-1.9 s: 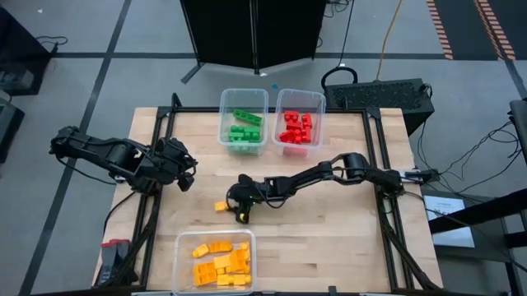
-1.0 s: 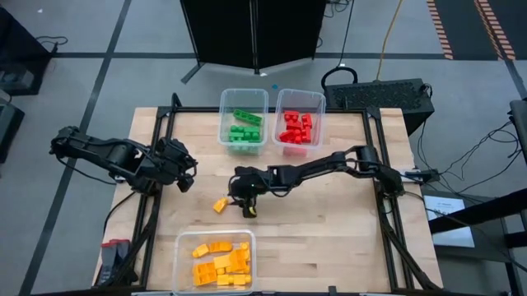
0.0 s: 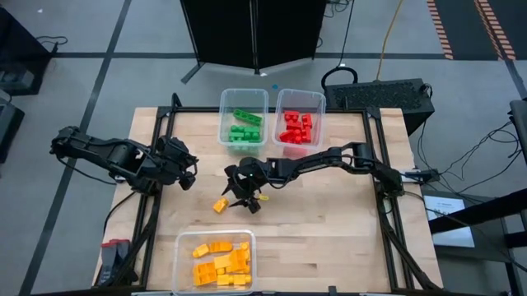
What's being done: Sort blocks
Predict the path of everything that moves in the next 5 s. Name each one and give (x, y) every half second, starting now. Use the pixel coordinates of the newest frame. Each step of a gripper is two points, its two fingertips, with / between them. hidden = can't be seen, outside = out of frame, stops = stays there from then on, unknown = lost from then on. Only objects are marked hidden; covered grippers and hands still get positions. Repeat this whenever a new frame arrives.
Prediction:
orange toy block: (220, 205) (220, 205) (221, 209) (221, 210) (228, 191) (236, 167) (232, 192) (220, 248) (208, 257) stops
robot's left gripper: (197, 160)/(197, 160) (197, 160)/(197, 160) (197, 160)/(197, 160) (197, 159)/(197, 159) (197, 159)/(197, 159) (197, 159)/(197, 159) (197, 159)/(197, 159) (197, 160)/(197, 160) (197, 160)/(197, 160) (195, 152)/(195, 152) (135, 115)/(135, 115)
robot's right gripper: (228, 205)/(222, 195) (216, 210)/(210, 200) (222, 214)/(215, 205) (221, 215)/(216, 207) (223, 211)/(221, 206) (225, 183)/(224, 178) (239, 198)/(236, 192) (215, 259)/(211, 252) (215, 269)/(210, 252) (258, 216)/(250, 195) (373, 149)/(367, 127)

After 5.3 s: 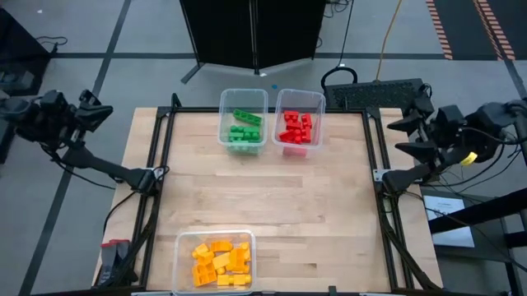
robot's left gripper: (115, 109)/(115, 109) (123, 120)/(123, 120) (158, 141)/(158, 141) (190, 156)/(190, 156) (207, 167)/(207, 167) stops
robot's right gripper: (390, 147)/(382, 129) (390, 155)/(381, 140) (358, 172)/(351, 157) (346, 180)/(340, 166) (338, 184)/(335, 170) (333, 189)/(331, 174) stops

